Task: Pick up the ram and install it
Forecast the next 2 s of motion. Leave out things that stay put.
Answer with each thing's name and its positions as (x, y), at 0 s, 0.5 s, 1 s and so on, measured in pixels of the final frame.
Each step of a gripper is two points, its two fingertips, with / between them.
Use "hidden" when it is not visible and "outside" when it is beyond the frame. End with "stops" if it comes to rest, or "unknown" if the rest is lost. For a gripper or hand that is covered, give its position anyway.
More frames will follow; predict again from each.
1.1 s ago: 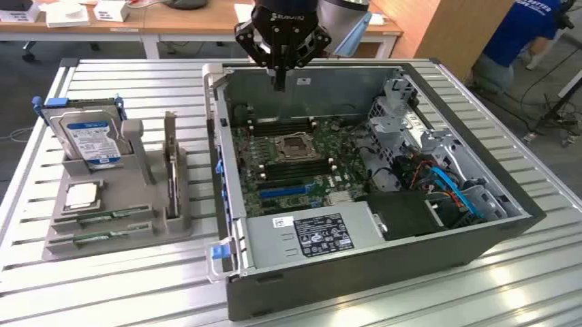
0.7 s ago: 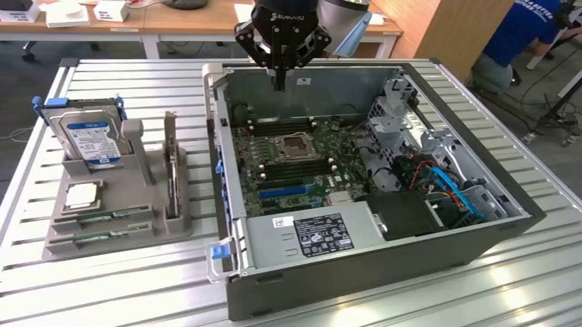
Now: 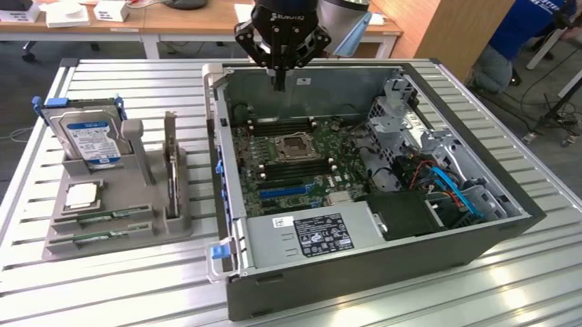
gripper: (278, 87)/(278, 87) (277, 87)/(277, 87) (273, 87)/(273, 87) (268, 88)/(268, 88) (263, 88)/(263, 88)

